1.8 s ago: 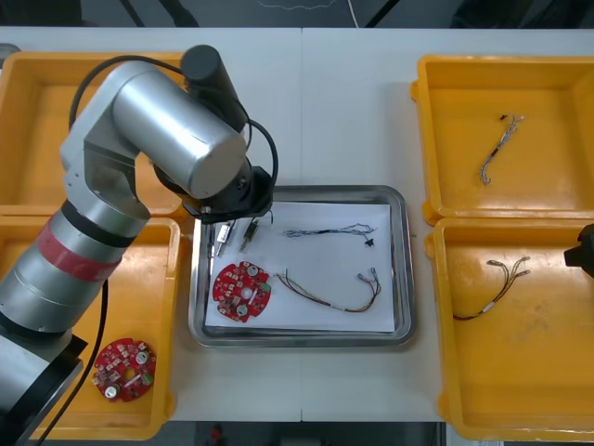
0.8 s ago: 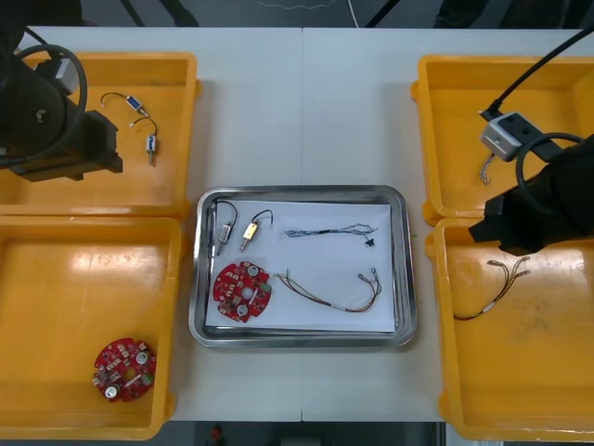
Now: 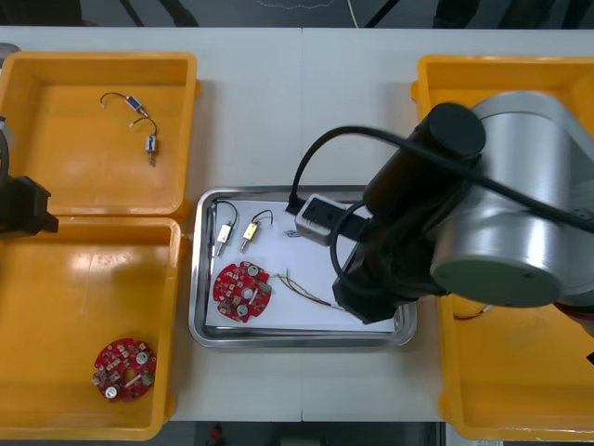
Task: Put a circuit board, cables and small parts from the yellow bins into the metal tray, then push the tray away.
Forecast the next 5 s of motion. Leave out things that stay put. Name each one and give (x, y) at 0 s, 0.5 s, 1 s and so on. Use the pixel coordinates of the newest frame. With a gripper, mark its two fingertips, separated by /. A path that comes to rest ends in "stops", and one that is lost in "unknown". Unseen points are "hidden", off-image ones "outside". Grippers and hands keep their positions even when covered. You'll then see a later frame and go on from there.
metal tray: (303, 266) (303, 266) (303, 266) (303, 266) (303, 266) (303, 263) (302, 241) (303, 211) (303, 181) (304, 151) (303, 131)
red round circuit board: (241, 291) (241, 291) (241, 291) (241, 291) (241, 291) (242, 287) (242, 264) (244, 235) (245, 206) (247, 177) (247, 155)
small yellow solenoid with wire: (252, 230) (252, 230) (252, 230) (252, 230) (252, 230) (254, 226) (255, 205) (256, 179) (257, 153) (258, 126) (258, 107)
small silver solenoid with wire: (225, 230) (225, 230) (225, 230) (225, 230) (225, 230) (227, 226) (228, 205) (230, 180) (231, 155) (233, 129) (234, 109)
gray twisted cable: (331, 232) (331, 232) (331, 232) (331, 232) (331, 232) (333, 230) (332, 210) (331, 183) (330, 156) (329, 129) (329, 111)
multicolored cable: (330, 294) (330, 294) (330, 294) (330, 294) (330, 294) (330, 292) (329, 269) (329, 239) (328, 209) (328, 179) (328, 158)
robot's left gripper: (51, 230)/(15, 235) (28, 266)/outside (31, 261)/outside stops
robot's right gripper: (345, 299)/(362, 268) (317, 332)/(328, 298) (303, 352)/(308, 318) (304, 355)/(305, 322) (304, 355)/(305, 322) (304, 343)/(304, 334) (303, 316)/(303, 307) (303, 270)/(303, 263) (307, 235)/(307, 228) (308, 217)/(308, 210) (306, 192)/(306, 186)

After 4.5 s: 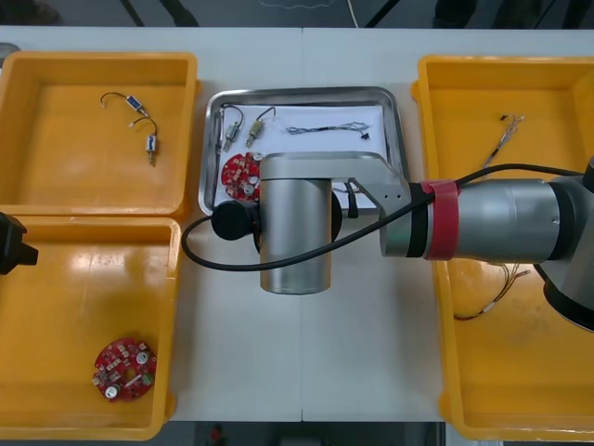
metal tray: (304, 151) (303, 131) (302, 121) (306, 105) (309, 100) stops
red round circuit board: (247, 177) (247, 155) (247, 143) (253, 126) (257, 123) stops
small yellow solenoid with wire: (258, 126) (258, 107) (258, 96) (266, 80) (268, 75) (268, 74) hidden (268, 74) stops
small silver solenoid with wire: (233, 129) (234, 109) (235, 98) (242, 81) (244, 77) (244, 76) hidden (244, 76) stops
gray twisted cable: (329, 129) (329, 111) (328, 100) (334, 85) (335, 81) (336, 79) hidden (336, 79) stops
multicolored cable: (328, 179) (328, 158) (327, 147) (332, 131) (335, 127) stops
robot's right gripper: (308, 217)/(308, 210) (306, 192)/(306, 186) (304, 180)/(304, 174) (307, 166)/(307, 159) (311, 160)/(312, 153) (313, 171)/(316, 143) (313, 182)/(319, 150) (345, 178)/(367, 152) (419, 199)/(451, 185) (503, 196)/(538, 194) (549, 222)/(586, 226)

